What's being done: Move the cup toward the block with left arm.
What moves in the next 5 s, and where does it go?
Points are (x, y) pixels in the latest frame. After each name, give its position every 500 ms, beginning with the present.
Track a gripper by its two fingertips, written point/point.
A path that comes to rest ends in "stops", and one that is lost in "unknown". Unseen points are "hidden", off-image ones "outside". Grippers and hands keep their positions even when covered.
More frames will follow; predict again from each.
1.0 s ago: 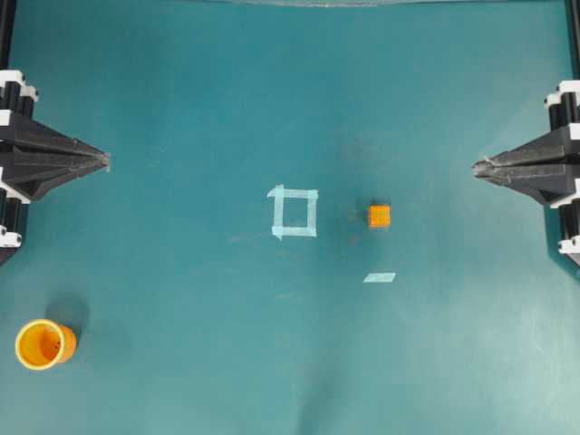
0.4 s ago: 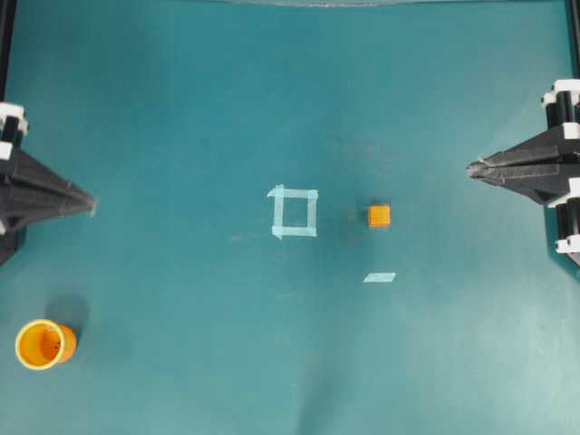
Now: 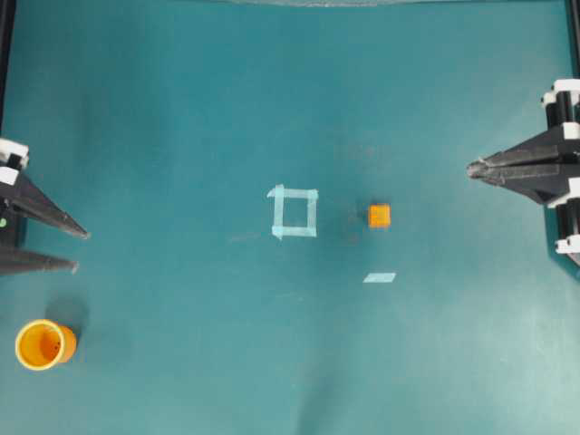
orange plastic cup: (45, 344) (45, 344) (45, 344) (45, 344) (45, 344) (43, 348) (43, 345) (39, 304) (58, 252) (107, 222) (163, 199)
robot's left gripper: (102, 234)/(83, 278) (95, 238)/(63, 305) (64, 288)/(28, 350) (55, 310)/(27, 371) (58, 323)/(34, 384) (55, 328)/(35, 389) (62, 328)/(46, 388) (47, 288)/(42, 340) (72, 239)/(71, 291) (107, 204)/(104, 257) (168, 184)/(164, 237)
robot's right gripper: (481, 188)/(478, 164) (479, 189)/(477, 165) (478, 190)/(476, 166) (477, 191)/(475, 167) (474, 192)/(471, 168) (473, 192)/(471, 169) stops

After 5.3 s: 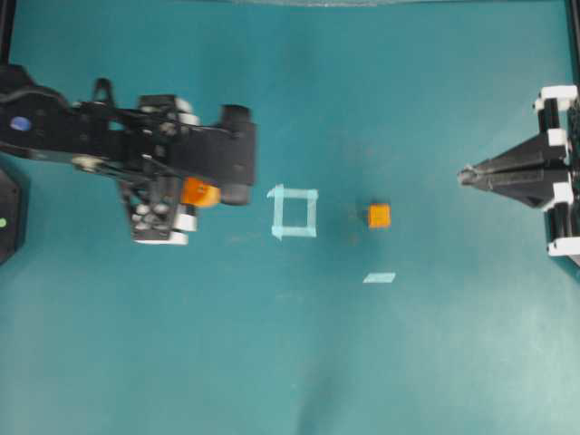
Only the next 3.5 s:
orange plastic cup: (196, 186) (274, 181) (327, 182) (354, 181) (366, 185) (379, 189) (383, 190) (383, 190)
robot's left gripper: (221, 177)/(215, 231) (304, 177)/(292, 231) (362, 179)/(349, 233) (385, 179)/(374, 233) (399, 188)/(388, 241) (406, 192)/(394, 244) stops

